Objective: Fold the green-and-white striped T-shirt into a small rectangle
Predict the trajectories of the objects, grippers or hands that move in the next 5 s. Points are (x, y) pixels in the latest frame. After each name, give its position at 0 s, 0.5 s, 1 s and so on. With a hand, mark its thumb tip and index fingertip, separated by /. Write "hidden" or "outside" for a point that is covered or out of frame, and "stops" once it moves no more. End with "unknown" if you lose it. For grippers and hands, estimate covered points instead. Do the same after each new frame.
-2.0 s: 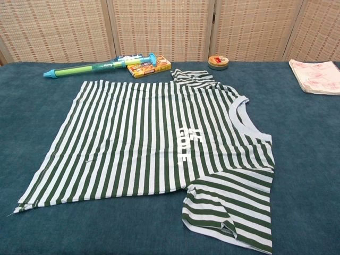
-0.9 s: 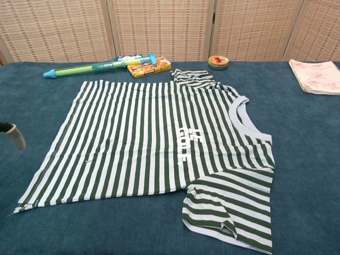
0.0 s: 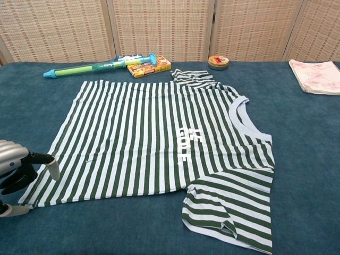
left robot hand: (30, 209)/(56, 180) (39, 203)/(63, 174) (42, 199)/(59, 175) (50, 180)/(57, 172) (50, 169)/(55, 169) (48, 169)/(53, 169) (47, 168)/(52, 168) (47, 168)/(52, 168) (49, 165)/(54, 165) (49, 158)/(54, 158) (41, 158)/(47, 157)
right robot hand: outside outside outside outside outside outside (307, 180)/(288, 156) (279, 179)/(264, 160) (260, 174)/(253, 165) (250, 173)/(245, 169) (245, 181)/(240, 174)

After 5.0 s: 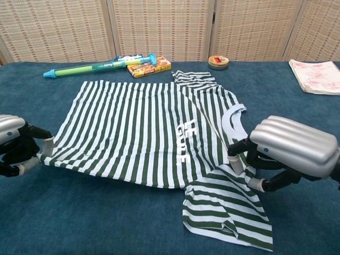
green-and-white striped T-shirt: (162, 145) (164, 158) (166, 179) (168, 193) (171, 203) (173, 210) (174, 214) (173, 210) (173, 198) (176, 188) (172, 176)
left robot hand: (41, 158)/(47, 157) (11, 170)/(16, 169) (2, 196)/(3, 193) outside outside outside outside outside (14, 191)/(22, 188) (50, 157)/(56, 155) (61, 141)/(66, 138)
right robot hand: (245, 181)/(240, 174) (279, 184)/(270, 176) (313, 212)/(301, 203) (336, 240)/(333, 229) outside outside outside outside (326, 223)/(318, 213) (290, 177)/(278, 170) (277, 158)/(264, 150)

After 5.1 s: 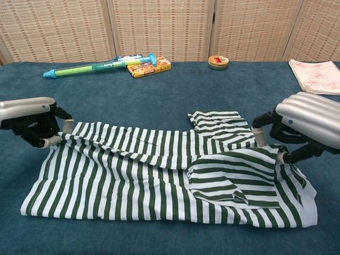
green-and-white striped T-shirt: (171, 173) (168, 167) (168, 165) (168, 164) (169, 162) (170, 163) stops
left robot hand: (62, 138)/(67, 135) (62, 132)/(66, 129) (66, 130)/(70, 127) (68, 128)/(72, 125) (69, 127)/(74, 120) (69, 131)/(85, 101) (56, 123)/(71, 84) (43, 119)/(57, 78) (38, 118)/(51, 77) (33, 116)/(45, 75) (30, 117)/(43, 74)
right robot hand: (275, 156)/(263, 148) (273, 148)/(261, 139) (272, 144)/(261, 135) (273, 142)/(262, 133) (273, 140)/(263, 131) (274, 141)/(263, 132) (271, 138)/(261, 129) (267, 136)/(258, 127) (269, 134)/(255, 116) (273, 140)/(248, 92) (277, 159)/(251, 126)

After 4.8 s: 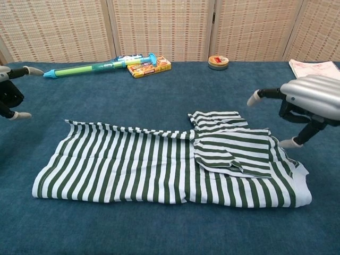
left robot hand: (31, 116)/(44, 73) (29, 118)/(41, 76) (27, 118)/(39, 76) (27, 120)/(39, 79) (26, 122)/(39, 80) (29, 123)/(41, 82) (28, 124)/(41, 83) (28, 125)/(41, 84) (29, 125)/(42, 85) stops
right robot hand: (278, 145)/(248, 105) (276, 181)/(256, 158) (262, 175)/(249, 163) (258, 172)/(252, 166) (262, 170)/(258, 163) (267, 183)/(260, 171) (260, 178)/(253, 167) (256, 169)/(252, 163) (258, 164)/(254, 159) (260, 151)/(254, 149) (258, 131)/(251, 130)

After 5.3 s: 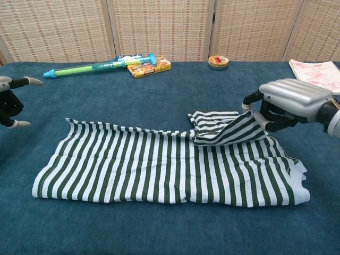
left robot hand: (30, 124)/(44, 84) (27, 126)/(40, 86) (23, 126)/(36, 86) (19, 126)/(32, 85) (19, 129)/(32, 88) (19, 130)/(32, 90) (21, 131)/(34, 91) (23, 130)/(36, 91) (23, 130)/(37, 90) (24, 131)/(38, 91) (26, 131)/(40, 91)
right robot hand: (253, 114)/(248, 112) (246, 99)/(242, 96) (235, 99)/(229, 96) (232, 105)/(223, 86) (236, 115)/(226, 103) (237, 119)/(228, 109) (237, 118)/(229, 110) (237, 113)/(233, 108) (240, 111)/(235, 106) (251, 126)/(244, 122) (262, 139)/(255, 134)

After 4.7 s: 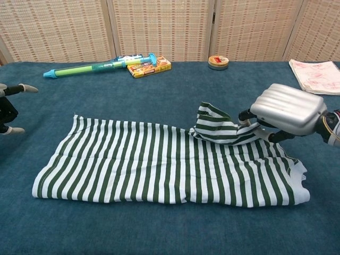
left robot hand: (25, 131)/(38, 91) (27, 131)/(41, 91) (27, 130)/(41, 91) (24, 129)/(41, 90) (29, 139)/(53, 112) (38, 149)/(66, 126) (51, 155)/(79, 134) (60, 156)/(87, 136) (65, 152)/(85, 139) (70, 149)/(81, 145) (70, 146)/(78, 145)
right robot hand: (253, 131)/(246, 126) (268, 144)/(261, 140) (279, 156)/(236, 122) (277, 106)/(244, 72) (298, 96)/(268, 63) (311, 92)/(281, 60) (316, 92)/(287, 60) (320, 91)/(291, 59) (321, 92)/(293, 59) stops

